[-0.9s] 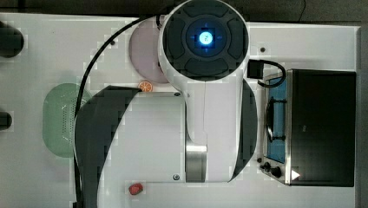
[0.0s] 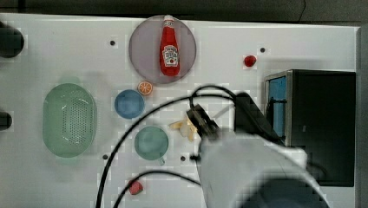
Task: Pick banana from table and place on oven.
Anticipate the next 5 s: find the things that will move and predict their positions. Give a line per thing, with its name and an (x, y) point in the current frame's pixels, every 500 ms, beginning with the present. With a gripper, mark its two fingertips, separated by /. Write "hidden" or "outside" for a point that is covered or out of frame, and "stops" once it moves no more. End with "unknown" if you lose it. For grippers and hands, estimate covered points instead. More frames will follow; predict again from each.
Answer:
peeled yellow banana: (186, 126) (186, 126) (186, 126) (186, 126) (186, 126) hidden hidden hidden (277, 99) hidden hidden
gripper: (226, 156)/(201, 120) (211, 138)/(193, 114) (203, 136)/(187, 116) (199, 133)/(184, 115) (188, 130)/(178, 119) (187, 128)/(182, 122) (191, 132)/(185, 124) (220, 118)/(210, 104) (301, 114)/(292, 103) (333, 137)/(324, 129) (346, 148)/(326, 131)

